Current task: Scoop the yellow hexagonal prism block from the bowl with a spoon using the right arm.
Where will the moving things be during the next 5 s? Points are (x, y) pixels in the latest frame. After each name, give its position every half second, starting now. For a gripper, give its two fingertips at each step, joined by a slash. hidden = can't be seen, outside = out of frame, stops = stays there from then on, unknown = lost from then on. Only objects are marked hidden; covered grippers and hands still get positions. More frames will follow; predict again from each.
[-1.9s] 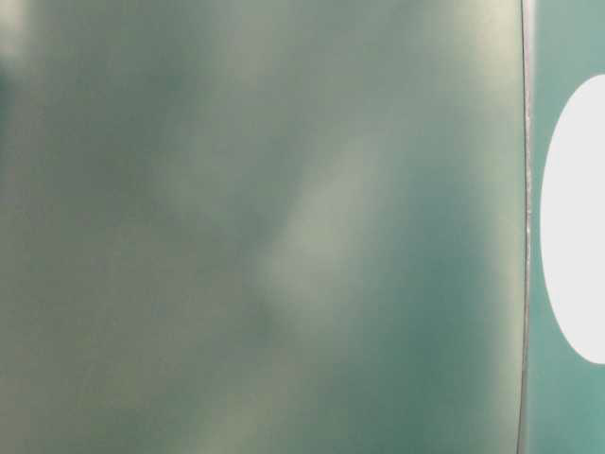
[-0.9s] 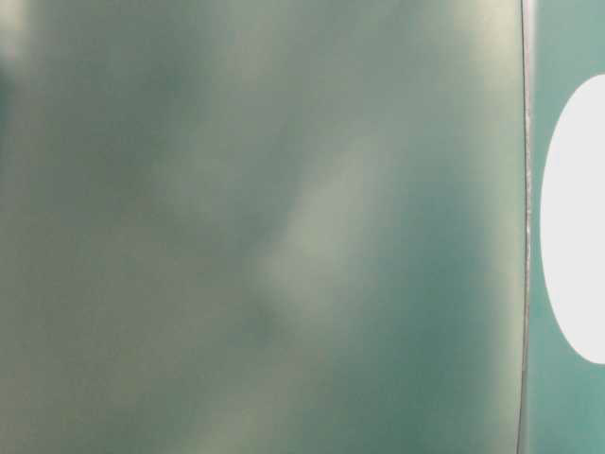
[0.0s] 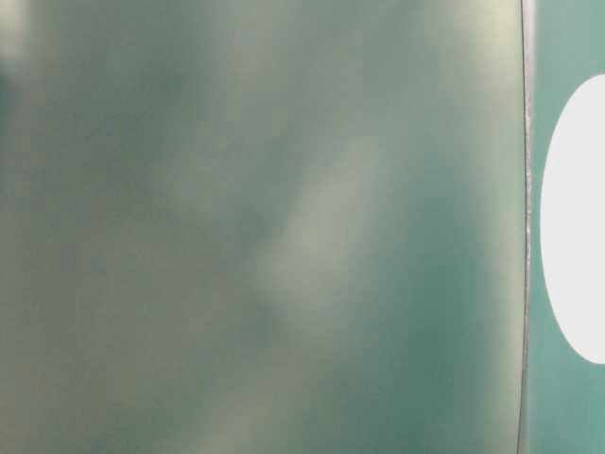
red spoon: hidden hidden hidden hidden hidden hidden (593, 52) (569, 70) (544, 87) (533, 100) (550, 106)
robot's right gripper: outside outside outside outside outside outside outside (438, 13)/(432, 33) (428, 59)/(431, 71) (489, 84)/(489, 93) (514, 98)/(511, 104)

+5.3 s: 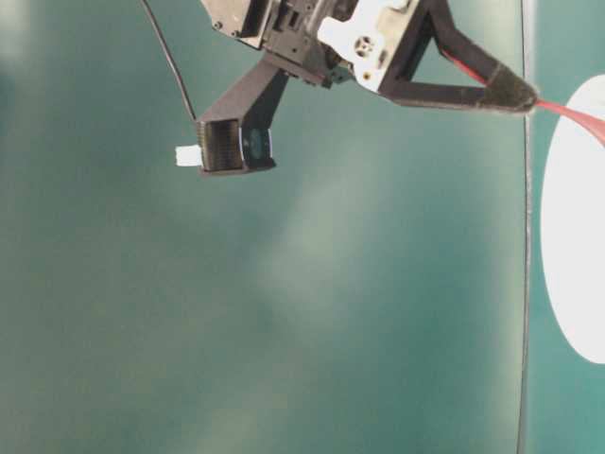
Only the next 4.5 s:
red spoon: (562, 111) (574, 115) (574, 151) (573, 184) (567, 208) (548, 194) (516, 134) (486, 78) (500, 78) (519, 91)
robot's right gripper: (535, 96)/(529, 102) (558, 106)/(550, 110) (564, 148)/(554, 148) (549, 190)/(539, 186) (535, 218)/(526, 211) (492, 222)/(487, 215) (470, 126)/(472, 131) (421, 63)/(428, 72) (436, 64)/(444, 68) (458, 95)/(463, 96)

